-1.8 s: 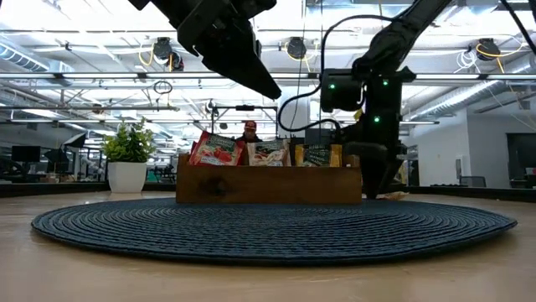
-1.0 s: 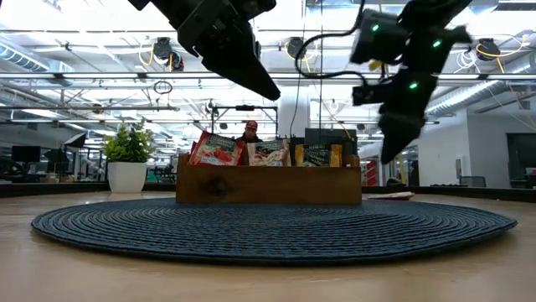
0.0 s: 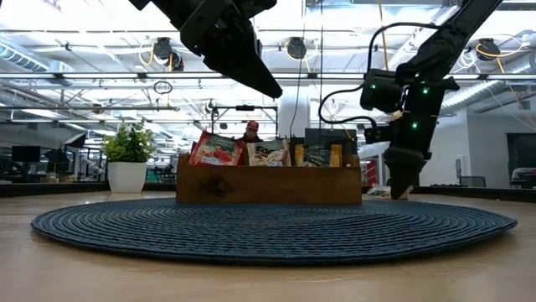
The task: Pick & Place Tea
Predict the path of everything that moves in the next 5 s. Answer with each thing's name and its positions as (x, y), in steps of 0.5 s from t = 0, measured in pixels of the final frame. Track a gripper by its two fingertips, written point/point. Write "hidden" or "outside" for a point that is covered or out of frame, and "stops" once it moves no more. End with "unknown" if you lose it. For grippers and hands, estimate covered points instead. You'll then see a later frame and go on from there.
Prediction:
beige tea packet: (389, 192) (388, 192) (375, 178) (323, 122) (303, 114) (302, 110) (300, 108) (258, 123) (272, 144) (273, 148) (274, 151)
robot's left gripper: (283, 93)/(282, 93) (283, 94)/(282, 93) (283, 100)/(283, 99) (297, 92)/(301, 86) (293, 103)/(305, 88) (292, 105)/(303, 92) (303, 98)/(304, 96) (258, 116)/(258, 116) (270, 143)/(270, 143) (270, 172)/(270, 173) (273, 141)/(272, 142)
robot's right gripper: (404, 208)/(410, 200) (404, 209)/(410, 207) (397, 194)/(398, 194) (328, 138)/(329, 138) (308, 127)/(308, 127) (305, 118)/(306, 118) (303, 113)/(304, 114) (305, 116)/(309, 120) (302, 110)/(307, 115) stops

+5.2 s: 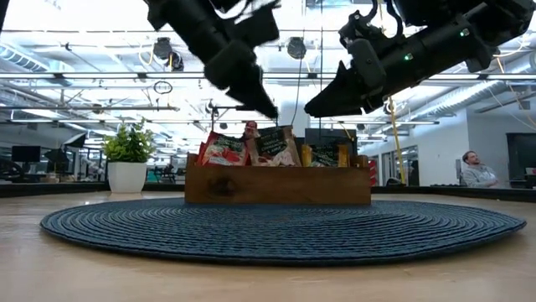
robot's left gripper: (275, 122)/(274, 122) (187, 13)/(182, 7) (121, 36)/(114, 29) (104, 53)/(95, 45) stops
robot's right gripper: (302, 109)/(307, 114) (370, 51)/(368, 58) (421, 64)/(413, 73) (452, 44)/(436, 56) stops

